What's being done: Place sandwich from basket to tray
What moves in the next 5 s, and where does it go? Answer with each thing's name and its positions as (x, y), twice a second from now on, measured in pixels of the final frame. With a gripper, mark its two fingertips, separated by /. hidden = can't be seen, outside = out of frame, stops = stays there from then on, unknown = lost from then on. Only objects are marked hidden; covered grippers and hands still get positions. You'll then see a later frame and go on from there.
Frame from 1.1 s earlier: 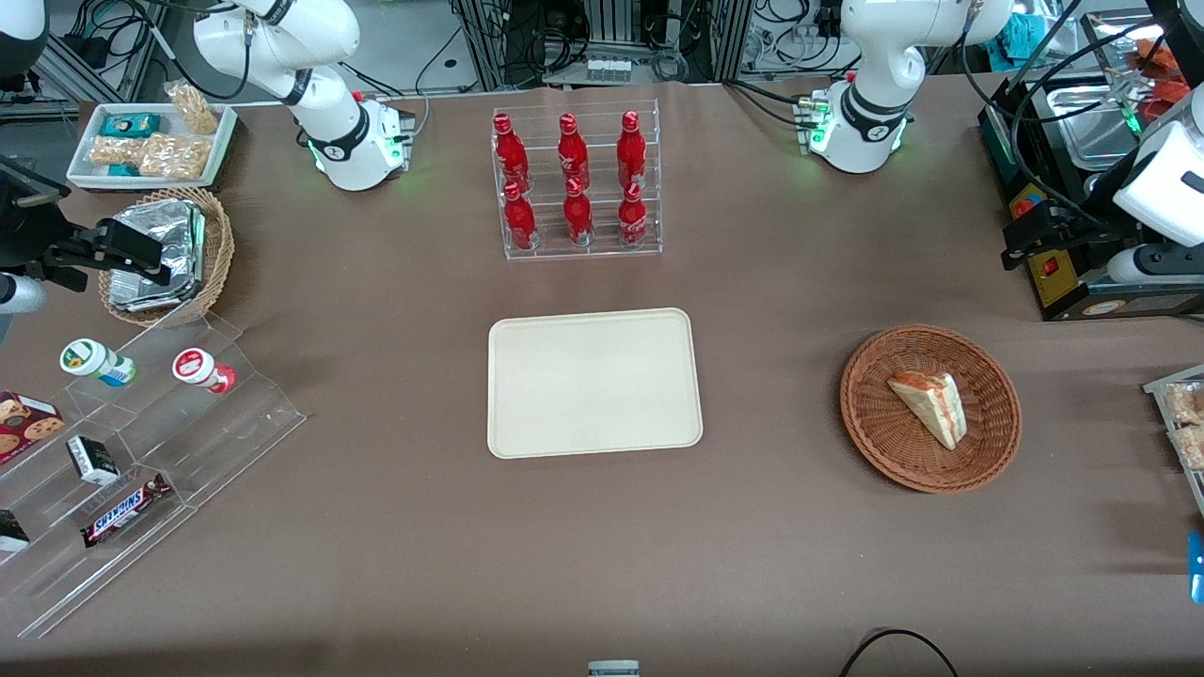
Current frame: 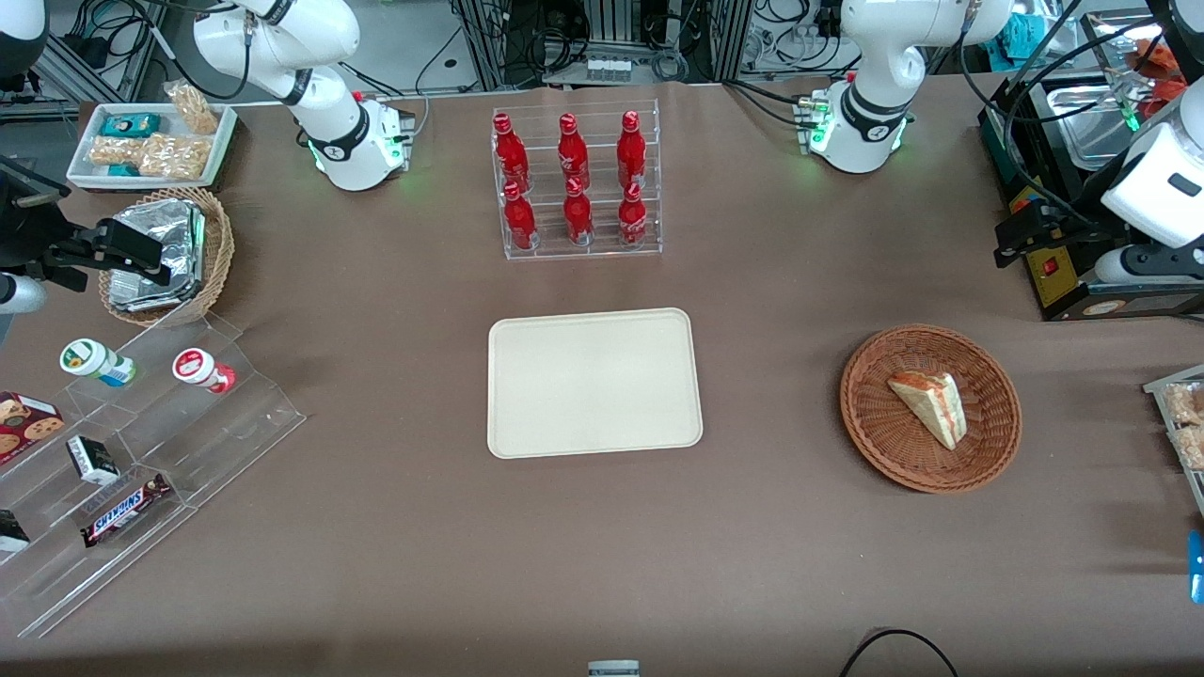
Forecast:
triangular sandwich: (931, 404) (931, 404) (931, 404) (931, 404) (930, 403) (907, 398) (813, 390) (691, 386) (603, 383) (594, 381) (586, 378)
gripper: (1001, 261)/(1079, 259) (976, 305)/(1044, 300) (946, 371)/(1003, 364) (941, 393)/(979, 363) (927, 408)/(951, 377) (916, 386)/(924, 379) (811, 379)/(819, 378) (657, 370)/(665, 369) (589, 360)/(597, 359) (578, 362)/(592, 359) (565, 353)/(619, 344)

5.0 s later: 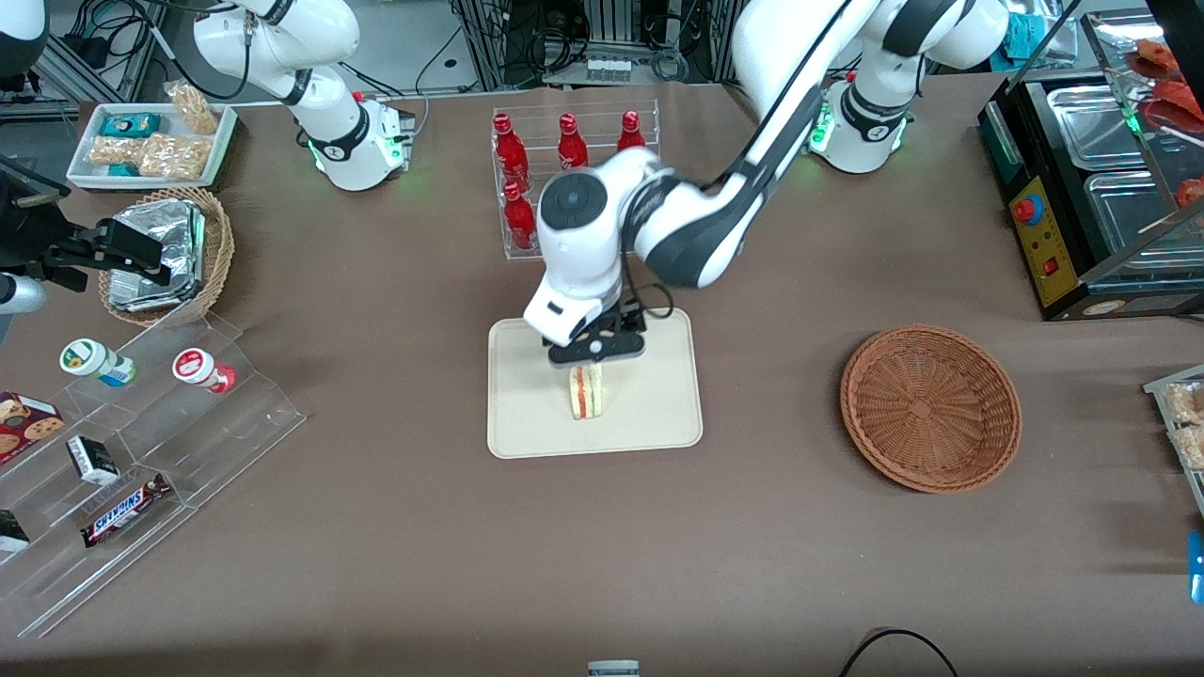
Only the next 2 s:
gripper: (568, 350)/(623, 342) (670, 362)/(726, 340) (790, 361)/(852, 346) (879, 299)/(948, 295) (963, 266)/(1038, 273)

